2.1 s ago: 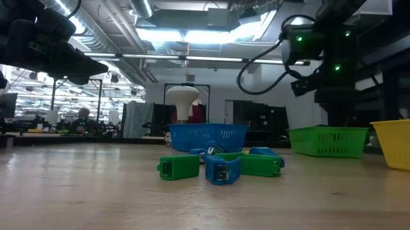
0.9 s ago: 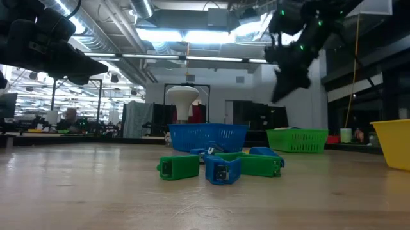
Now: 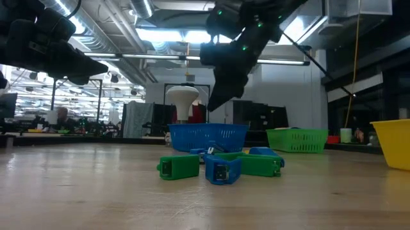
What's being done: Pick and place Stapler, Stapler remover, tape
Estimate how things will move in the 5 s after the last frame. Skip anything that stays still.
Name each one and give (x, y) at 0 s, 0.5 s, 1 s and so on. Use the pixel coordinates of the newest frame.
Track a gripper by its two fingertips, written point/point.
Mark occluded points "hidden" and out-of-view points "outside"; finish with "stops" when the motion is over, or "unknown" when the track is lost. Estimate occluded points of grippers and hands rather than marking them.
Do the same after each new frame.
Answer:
blue plastic basket: (208, 138) (208, 138) (225, 132) (238, 136) (245, 139) (246, 139) (250, 139) (260, 140) stops
robot's right gripper: (209, 103)/(209, 103) (210, 125)/(210, 125) (231, 135)/(231, 135) (251, 137)/(251, 137) (244, 115)/(245, 115) (207, 105)/(207, 105) (218, 126)/(219, 126) (227, 125)/(227, 125) (242, 103)/(242, 103) (268, 118)/(268, 118) (265, 126)/(265, 126)

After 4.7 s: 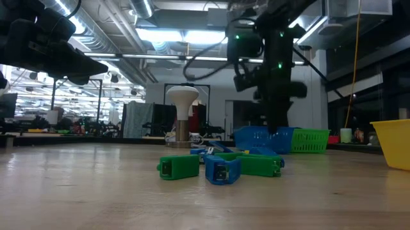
yellow plastic basket: (401, 145) (401, 145) (401, 145) (401, 145) (401, 145) (401, 145) (401, 145) (401, 145) (394, 145) (373, 145) (346, 144)
robot's right gripper: (271, 128)/(271, 127) (268, 120)/(268, 120) (310, 53)/(310, 53) (408, 39)/(407, 40) outside (378, 107)/(378, 107) (389, 74)/(389, 74) outside outside (330, 119)/(330, 119) (267, 114)/(267, 114)

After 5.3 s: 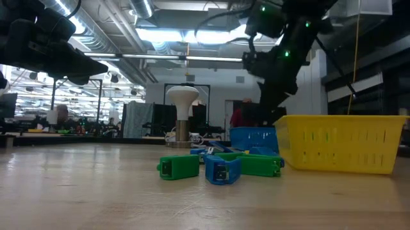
yellow plastic basket: (340, 144) (340, 144) (340, 144) (340, 144) (305, 142) (279, 141) (274, 141) stops
robot's right gripper: (259, 113)/(259, 113) (291, 53)/(291, 53) (397, 67)/(397, 68) outside (322, 122)/(322, 122) (274, 122)/(274, 122) (233, 104)/(233, 104) (233, 104)/(233, 105) (212, 86)/(213, 91) (183, 47)/(185, 54) (170, 8)/(172, 19)

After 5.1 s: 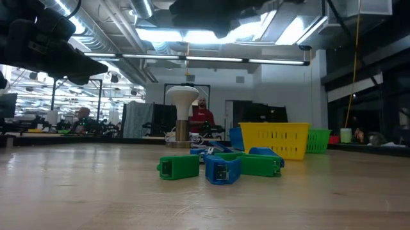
robot's right gripper: (170, 2)/(173, 14) outside (191, 19)/(190, 39) (216, 104)/(210, 107) (223, 122)/(218, 123) (223, 102)/(217, 105) (215, 106)/(211, 108) (218, 118)/(214, 119) (227, 125)/(222, 126) (228, 128)/(223, 128) (221, 142)/(215, 140)

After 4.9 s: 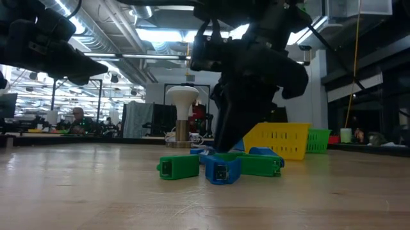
small blue stapler: (203, 155) (203, 155) (203, 155) (202, 155) (200, 155) (199, 155) (197, 155) (195, 155) (189, 156) (186, 156) (183, 156)
robot's right gripper: (223, 142)/(217, 141) (222, 144)/(216, 142) (225, 144)/(219, 144) (223, 149)/(217, 149) (218, 152)/(213, 151) (214, 151)/(209, 150) (212, 151)/(211, 150) (212, 136)/(210, 136) (210, 137)/(202, 139) (210, 144)/(204, 145) (211, 160)/(205, 158)

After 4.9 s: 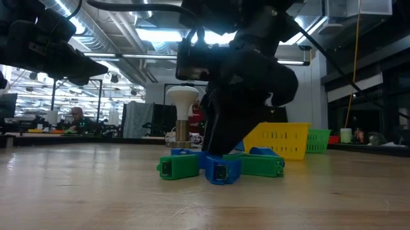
small blue stapler: (211, 160) (213, 155) (214, 140) (216, 108) (221, 88) (230, 86) (245, 91) (259, 116) hidden hidden hidden
small blue stapler: (186, 156) (172, 156) (164, 156) stops
robot's right gripper: (211, 160)/(205, 157) (208, 156)/(206, 156) (217, 135)/(214, 136) (224, 91)/(221, 93) (226, 83)/(223, 84) (230, 78)/(227, 79) (247, 84)/(245, 85) (260, 111)/(259, 111) (259, 126)/(259, 126) (258, 125)/(258, 125) (255, 124)/(258, 125)

